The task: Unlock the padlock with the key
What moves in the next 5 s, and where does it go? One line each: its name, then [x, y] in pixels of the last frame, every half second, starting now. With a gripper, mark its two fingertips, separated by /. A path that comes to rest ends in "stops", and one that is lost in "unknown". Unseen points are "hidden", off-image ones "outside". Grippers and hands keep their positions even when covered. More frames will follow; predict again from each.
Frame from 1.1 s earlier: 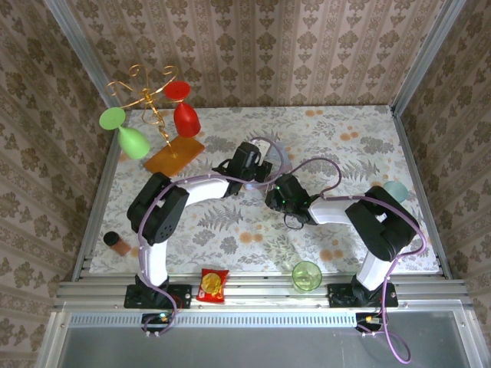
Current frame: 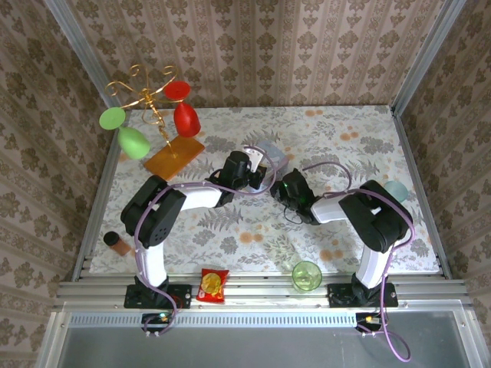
light blue tin box: [265, 166] [266, 166] [267, 167] [269, 168] [270, 170] [272, 173] [268, 171] [264, 169] [261, 169] [261, 169] [252, 161]
small brass padlock: hidden hidden hidden [283, 183] [287, 182] [290, 182] [297, 193] [304, 204] stops
robot's left gripper: [261, 166]/[264, 168] [261, 166]/[264, 168] [262, 166]/[265, 168] [259, 166]/[270, 174] [261, 166]/[273, 178] [261, 166]/[272, 178] [250, 165]/[261, 176] [241, 161]/[252, 171] [226, 154]/[246, 168] [227, 179]/[251, 190] [213, 173]/[238, 180]
robot's right gripper: [275, 187]/[278, 189] [279, 184]/[280, 185] [284, 185]/[285, 186] [282, 186]/[283, 187] [283, 186]/[284, 187] [290, 183]/[291, 184] [294, 192]/[295, 194] [302, 206]/[303, 207] [307, 206]/[314, 209] [309, 193]/[319, 196] [307, 185]/[317, 187]

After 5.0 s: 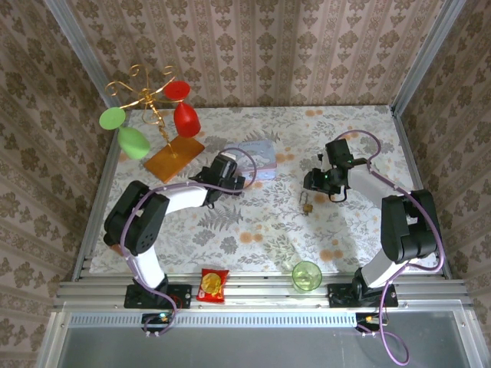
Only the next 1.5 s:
robot's left gripper: [213, 173]/[238, 180] [210, 172]/[235, 179] [167, 171]/[195, 175] [147, 176]/[174, 176]
robot's right gripper: [307, 185]/[317, 187] [311, 170]/[336, 173] [319, 174]/[345, 172] [333, 173]/[360, 175]

